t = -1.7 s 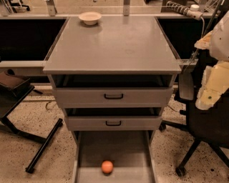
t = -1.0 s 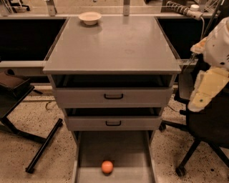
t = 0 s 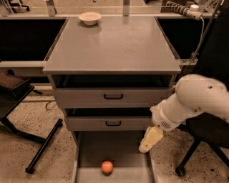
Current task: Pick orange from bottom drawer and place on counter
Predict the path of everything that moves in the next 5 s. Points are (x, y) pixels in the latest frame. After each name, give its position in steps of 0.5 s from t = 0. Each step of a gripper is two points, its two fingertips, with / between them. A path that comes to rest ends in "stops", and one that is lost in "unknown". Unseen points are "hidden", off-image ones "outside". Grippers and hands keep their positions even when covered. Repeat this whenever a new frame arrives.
robot gripper: (142, 151)/(151, 109) (139, 148)/(150, 107) (131, 160)/(142, 123) (120, 174)/(131, 142) (109, 177)/(121, 145) (108, 172)/(121, 143) (107, 167)/(121, 141) (108, 164)/(121, 139) (109, 168)/(120, 143) (108, 169)/(119, 144) (106, 171)/(117, 146)

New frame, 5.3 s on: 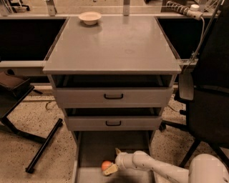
orange: (107, 167) (107, 167) (107, 167) (107, 167) (106, 168) (104, 169) (107, 166) (111, 154) (114, 143) (114, 140) (118, 124)
robot gripper: (104, 174)/(116, 149) (103, 177)/(114, 152) (102, 180)/(113, 155) (99, 181)/(110, 156) (99, 178)/(107, 159) (100, 174)/(105, 161) (102, 171)/(106, 158) (105, 159)/(110, 146) (108, 148)/(112, 134) (109, 145)/(113, 132) (113, 128)/(117, 115)

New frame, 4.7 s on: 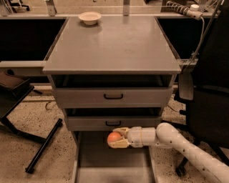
orange: (114, 139) (120, 116) (126, 93) (124, 80) (122, 68) (121, 55) (120, 41) (118, 35) (116, 42) (115, 45) (115, 45)
robot gripper: (109, 144)/(113, 131) (115, 120)/(118, 107) (121, 96)/(124, 83) (119, 83)/(122, 70) (117, 71)/(120, 57) (115, 57)/(118, 45) (113, 42)/(116, 32) (111, 36)/(115, 28) (109, 42)/(113, 34) (108, 45)/(112, 38) (108, 45)/(112, 38)

